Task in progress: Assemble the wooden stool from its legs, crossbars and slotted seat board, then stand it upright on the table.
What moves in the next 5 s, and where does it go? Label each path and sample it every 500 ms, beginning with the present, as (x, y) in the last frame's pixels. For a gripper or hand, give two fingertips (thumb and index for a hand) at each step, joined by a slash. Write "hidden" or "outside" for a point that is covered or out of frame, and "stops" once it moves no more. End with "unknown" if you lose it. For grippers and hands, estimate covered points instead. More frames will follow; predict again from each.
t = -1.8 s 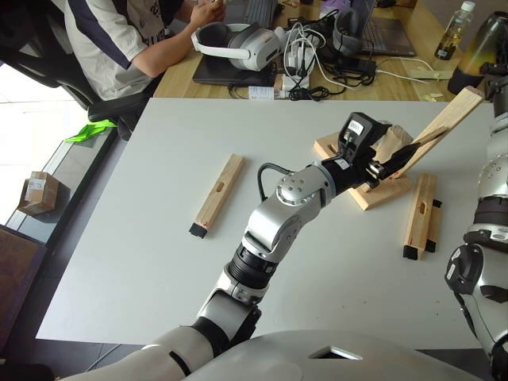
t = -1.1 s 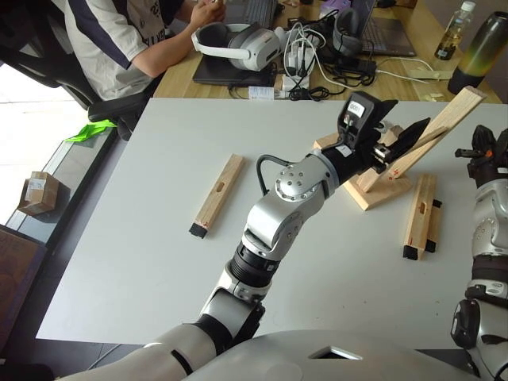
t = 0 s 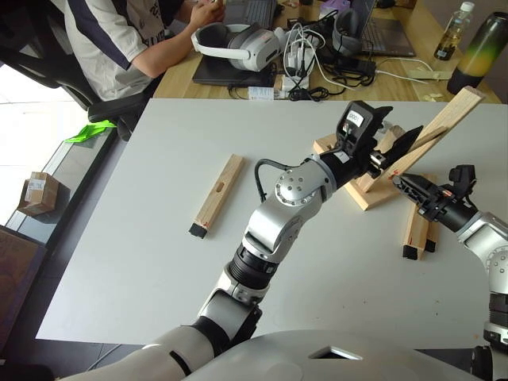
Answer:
slotted wooden seat board: (363, 169) (363, 169) (363, 169) (364, 166) (366, 163) (367, 161) (367, 161) (364, 164) (346, 164) (336, 164) (338, 167)
wooden stool leg: (381, 160) (384, 160) (383, 160) (382, 156) (380, 151) (379, 148) (379, 148) (378, 150) (361, 154) (352, 157) (355, 158)
wooden stool leg: (437, 133) (437, 133) (437, 133) (437, 132) (437, 131) (437, 130) (437, 130) (435, 131) (411, 130) (399, 129) (403, 130)
wooden crossbar with black ends: (418, 144) (420, 143) (420, 143) (419, 140) (417, 137) (416, 135) (416, 135) (414, 135) (394, 135) (383, 136) (386, 137)
left gripper: (393, 107)/(423, 125) (378, 103)/(408, 121) (383, 107)/(411, 128) (374, 121)/(405, 147) (361, 136)/(395, 167) (357, 135)/(393, 166) (362, 128)/(396, 152) (368, 131)/(395, 149) (357, 134)/(378, 149) (351, 136)/(370, 152) (355, 137)/(374, 154)
right gripper: (392, 179)/(402, 174) (447, 136)/(460, 132) (458, 104)/(471, 103) (452, 103)/(463, 102) (446, 107)/(455, 106) (442, 110)/(450, 109) (442, 110)/(450, 109) (438, 110)/(447, 109) (414, 108)/(423, 108) (401, 109)/(410, 108) (404, 109)/(415, 108)

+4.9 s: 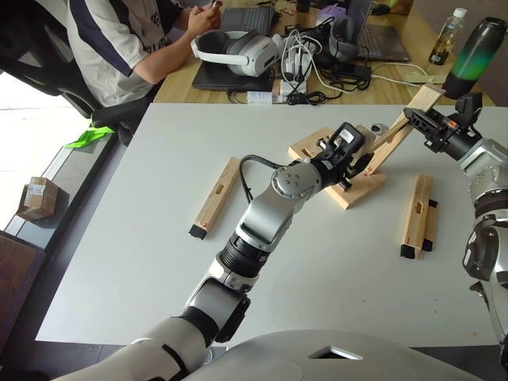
slotted wooden seat board: (337, 167) (338, 167) (338, 167) (341, 167) (341, 167) (342, 168) (342, 169) (344, 170) (348, 172) (355, 169) (357, 167)
wooden stool leg: (355, 158) (355, 158) (356, 158) (358, 159) (359, 159) (360, 160) (360, 160) (362, 161) (366, 164) stops
wooden stool leg: (402, 130) (403, 131) (407, 131) (410, 132) (410, 132) (408, 133) (407, 133) (410, 135) (418, 139) (427, 137) (427, 134)
wooden crossbar with black ends: (386, 137) (387, 135) (389, 130) (393, 132) (392, 138) (391, 143) (391, 144) (393, 146) (398, 151) stops
black smartphone: (214, 5) (214, 4) (215, 4) (216, 3) (218, 4) (220, 5) (220, 6) (222, 6) (224, 6) (222, 5) (220, 5)
left gripper: (355, 137)/(374, 153) (356, 138)/(375, 155) (356, 138)/(375, 155) (358, 139)/(378, 156) (359, 139)/(379, 156) (360, 139)/(379, 156) (360, 140)/(379, 157) (361, 141)/(380, 158) (366, 144)/(385, 161) stops
right gripper: (403, 110)/(413, 110) (406, 104)/(425, 102) (406, 92)/(433, 90) (419, 80)/(449, 71) (397, 105)/(421, 93) (388, 118)/(412, 103) (387, 120)/(413, 102) (395, 113)/(428, 99) (410, 109)/(451, 98) (420, 104)/(465, 90) (414, 104)/(454, 97)
hand on the right: (210, 6)/(221, 3) (210, 5)/(221, 2) (210, 5)/(223, 4) (211, 4)/(222, 2) (213, 4)/(225, 3) stops

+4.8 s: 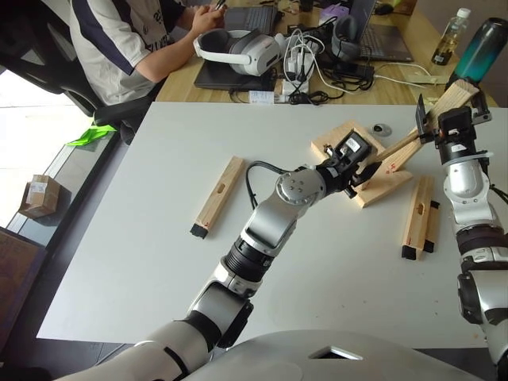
slotted wooden seat board: (361, 163) (350, 174) (349, 173) (349, 173) (349, 170) (348, 167) (351, 165) (373, 173) (382, 191) (362, 190) (362, 191)
wooden stool leg: (365, 160) (367, 166) (366, 165) (366, 165) (364, 161) (358, 156) (362, 154) (422, 161) (453, 148) (391, 112) (390, 112)
wooden stool leg: (430, 127) (423, 144) (423, 143) (422, 142) (422, 139) (421, 136) (424, 134) (436, 124) (401, 117) (325, 125) (325, 125)
wooden crossbar with black ends: (398, 146) (398, 156) (397, 155) (397, 154) (393, 153) (388, 152) (392, 150) (432, 144) (424, 137) (360, 125) (359, 125)
wooden stool leg: (418, 217) (418, 217) (418, 217) (418, 217) (418, 217) (418, 217) (420, 217) (428, 219) (440, 222) (451, 225) (450, 225)
wooden crossbar with black ends: (432, 226) (432, 226) (432, 226) (432, 226) (432, 226) (432, 226) (434, 227) hidden hidden hidden (457, 240)
black smartphone: (219, 5) (221, 6) (220, 5) (219, 4) (216, 3) (213, 2) (223, 5) (230, 6) (222, 4) (229, 5) (234, 7)
left gripper: (363, 145)/(382, 162) (365, 148)/(384, 164) (364, 147)/(384, 164) (364, 146)/(384, 163) (357, 142)/(381, 160) (311, 84)/(351, 95) (189, 89)/(238, 78) (125, 116)/(182, 98) (121, 116)/(188, 99) (121, 116)/(191, 98) (120, 117)/(184, 99)
right gripper: (421, 94)/(466, 79) (405, 119)/(435, 125) (391, 124)/(412, 125) (378, 128)/(389, 125) (378, 117)/(388, 112) (375, 43)/(399, 41) (331, 64)/(352, 59) (395, 103)/(408, 99) (409, 104)/(420, 99) (351, 93)/(364, 83) (430, 107)/(458, 95)
hand on the left: (210, 6)/(224, 10) (210, 8)/(225, 10) (210, 7)/(224, 9) (210, 5)/(224, 8) (208, 2)/(222, 6) (205, 1)/(219, 3) (214, 4)/(227, 9) (221, 7)/(232, 13) (214, 6)/(225, 10) (217, 3)/(232, 11) (223, 5)/(237, 10)
hand on the right: (214, 6)/(226, 6) (216, 6)/(227, 8) (215, 5)/(226, 7) (215, 4)/(226, 6) (212, 2)/(224, 3) (210, 0)/(222, 1) (217, 1)/(227, 3) (222, 1)/(232, 5) (217, 1)/(226, 5) (220, 1)/(230, 3) (224, 1)/(235, 1)

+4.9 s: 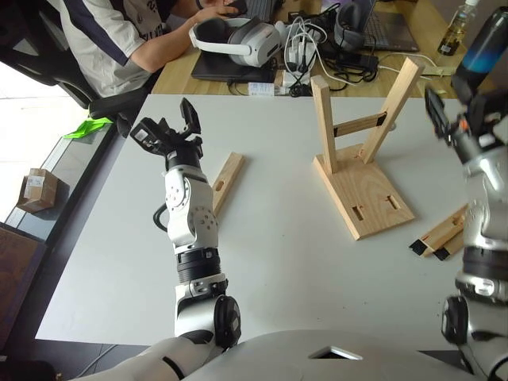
slotted wooden seat board: (362, 190) (360, 191) (358, 192) (358, 192) (359, 191) (356, 190) (355, 190) (356, 190) (352, 191) (346, 192) (346, 193)
wooden stool leg: (391, 111) (386, 114) (383, 116) (383, 115) (383, 114) (382, 113) (383, 113) (385, 113) (383, 116) (381, 119) (382, 120)
wooden stool leg: (325, 125) (323, 127) (321, 129) (321, 128) (321, 127) (317, 124) stops
wooden crossbar with black ends: (360, 125) (356, 127) (353, 129) (354, 128) (354, 126) (351, 125) (350, 125) (352, 125) (350, 126) stops
wooden stool leg: (451, 225) (448, 225) (446, 224) (443, 218) (441, 213) (411, 201) (394, 195) (395, 195) (391, 196) (386, 198) (384, 198)
wooden crossbar with black ends: (457, 240) (455, 240) (452, 238) (447, 232) (444, 227) (418, 205) (404, 191) (405, 192) (404, 192) (406, 193) (414, 193)
left gripper: (120, 116)/(184, 98) (121, 121)/(181, 104) (121, 124)/(180, 109) (121, 123)/(181, 108) (121, 121)/(183, 106) (119, 121)/(190, 103) (121, 120)/(192, 102) (121, 120)/(189, 102) stops
right gripper: (427, 88)/(455, 76) (441, 183)/(471, 171) (453, 258)/(486, 247) (462, 248)/(495, 243) (464, 239)/(501, 233) (425, 198)/(460, 188) (403, 186)/(431, 184) (422, 201)/(453, 200) (427, 214)/(456, 209) (406, 219)/(426, 210) (412, 207)/(429, 202)
hand on the left: (223, 5)/(238, 10) (224, 5)/(233, 13) (225, 8)/(230, 18) (224, 19)/(235, 22) (212, 19)/(226, 17) outside outside outside outside outside outside
hand on the right: (225, 1)/(236, 1) (220, 1)/(233, 2) (218, 2)/(231, 3) (225, 6)/(235, 7) (230, 10)/(239, 10) outside outside outside outside outside outside

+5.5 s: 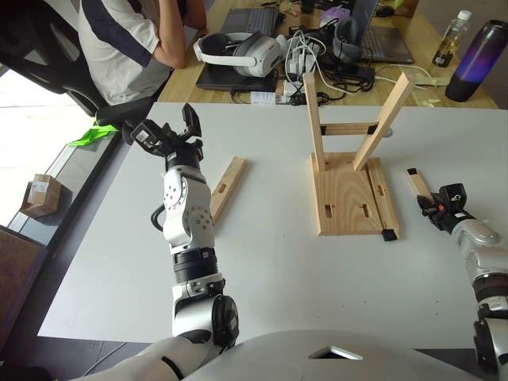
wooden crossbar with black ends: (423, 193) hidden (335, 33) (310, 46) (288, 43) (230, 44) (217, 123) (210, 170) stops
left gripper: (125, 121)/(187, 103) (184, 0)/(208, 0) (290, 0)/(310, 0) (291, 0)/(314, 0) (267, 0)/(288, 0) (210, 5)/(227, 0) (206, 93)/(220, 94) (204, 145)/(216, 149) (205, 146)/(216, 150) (206, 143)/(217, 147) (208, 127)/(221, 130)
right gripper: (418, 196)/(433, 194) (475, 0)/(488, 0) (330, 54)/(356, 36) (315, 74)/(333, 52) (318, 120)/(334, 95) (333, 168)/(348, 140) (334, 175)/(359, 144) (334, 179)/(366, 146) (335, 177)/(367, 144) (336, 173)/(369, 141) (337, 169)/(371, 140)

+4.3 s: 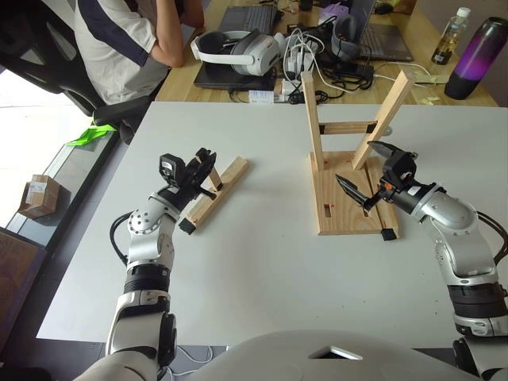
wooden stool leg: (214, 195) (214, 195) (214, 195) (214, 194) (216, 195) (219, 197) (223, 199) (224, 196) (209, 131) (207, 39) (206, 19)
wooden crossbar with black ends: (210, 171) (208, 170) (207, 169) (207, 168) (214, 174) (228, 190) (242, 206) (246, 213) (230, 132) (244, 18) (286, 19)
left gripper: (205, 149)/(216, 153) (207, 133)/(220, 137) (209, 117)/(224, 120) (206, 122)/(221, 127) (205, 148)/(220, 157) (220, 158)/(234, 172) (234, 168)/(249, 187) (242, 172)/(254, 190) (206, 101)/(220, 108) (174, 4)/(193, 1) (161, 7)/(179, 2)
right gripper: (336, 175)/(367, 142) (337, 171)/(370, 141) (338, 167)/(373, 139) (340, 164)/(376, 138) (343, 162)/(379, 138) (344, 161)/(381, 138) (345, 159)/(383, 137) (345, 157)/(384, 136) (325, 176)/(355, 155) (273, 173)/(285, 159) (285, 153)/(292, 148)

